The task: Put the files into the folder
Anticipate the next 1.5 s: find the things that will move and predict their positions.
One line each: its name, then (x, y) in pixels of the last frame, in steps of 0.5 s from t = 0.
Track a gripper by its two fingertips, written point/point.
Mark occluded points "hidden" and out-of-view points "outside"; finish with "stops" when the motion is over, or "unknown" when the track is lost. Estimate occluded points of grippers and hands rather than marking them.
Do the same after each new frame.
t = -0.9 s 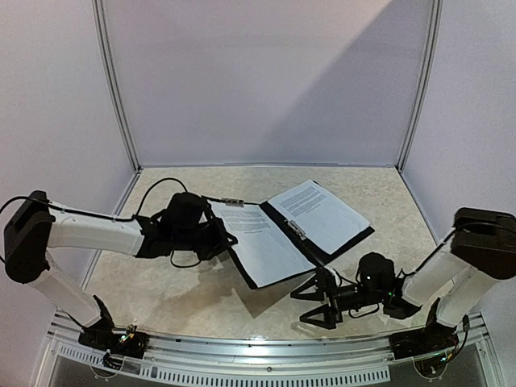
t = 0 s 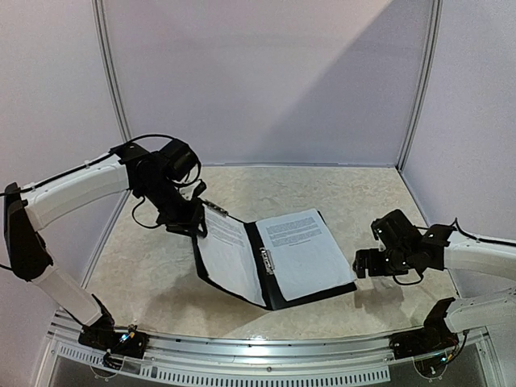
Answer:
black folder with printed sheets: (273, 256) (299, 255) (306, 253) (306, 258)
robot's left gripper: (195, 234)/(206, 234) (246, 206)/(271, 204) (334, 232)/(360, 229) (293, 202)/(325, 209)
robot's right gripper: (354, 266)/(384, 264) (339, 268)/(367, 268) (374, 228)/(402, 236) (369, 241)/(397, 246)

